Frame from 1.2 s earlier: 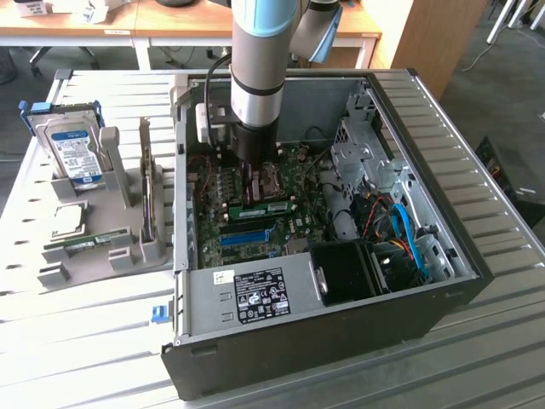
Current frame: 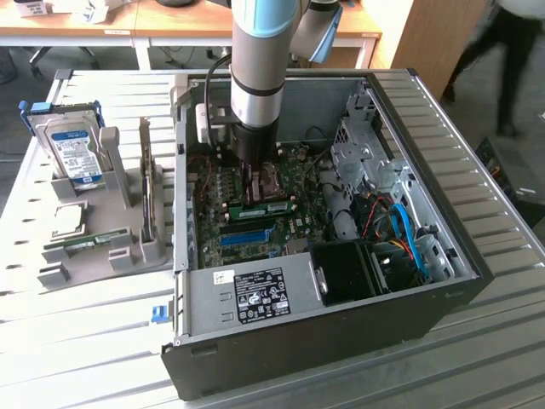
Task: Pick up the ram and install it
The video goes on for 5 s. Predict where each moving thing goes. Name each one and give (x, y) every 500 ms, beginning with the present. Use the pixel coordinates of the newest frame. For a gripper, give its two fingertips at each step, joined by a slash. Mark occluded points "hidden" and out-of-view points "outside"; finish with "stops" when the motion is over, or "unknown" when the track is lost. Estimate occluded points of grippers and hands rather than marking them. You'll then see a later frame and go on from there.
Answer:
black robot gripper: (249, 207)/(249, 204) (249, 207)/(249, 204) (249, 207)/(249, 204) (249, 207)/(249, 204) (249, 207)/(249, 204) (249, 206)/(249, 203) (249, 205)/(249, 202) (249, 204)/(249, 200) (249, 203)/(249, 199) (249, 198)/(249, 194) (249, 192)/(249, 189)

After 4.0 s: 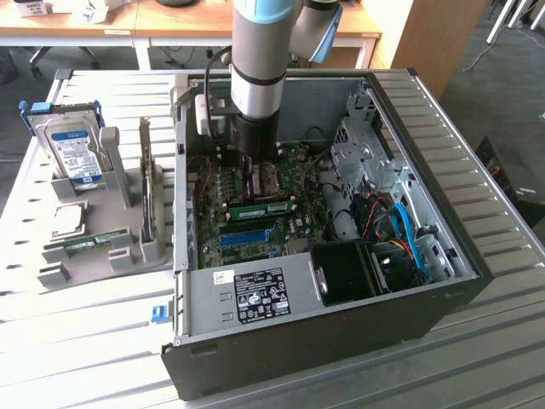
black robot gripper: (249, 203)/(249, 199) (249, 198)/(249, 194) (249, 192)/(249, 189) (249, 187)/(249, 184) (250, 181)/(250, 178) (250, 176)/(250, 173) (250, 171)/(250, 168) (251, 166)/(251, 162) (251, 161)/(251, 157) (251, 156)/(251, 153) (251, 153)/(251, 149)

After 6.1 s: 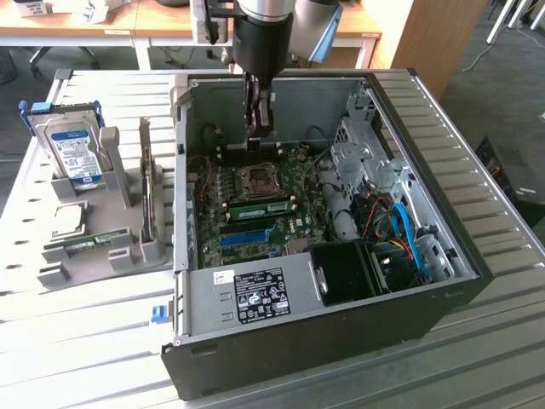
black robot gripper: (253, 151)/(253, 147) (258, 150)/(258, 147) (264, 150)/(264, 147) (269, 150)/(269, 146) (275, 149)/(275, 146) stops

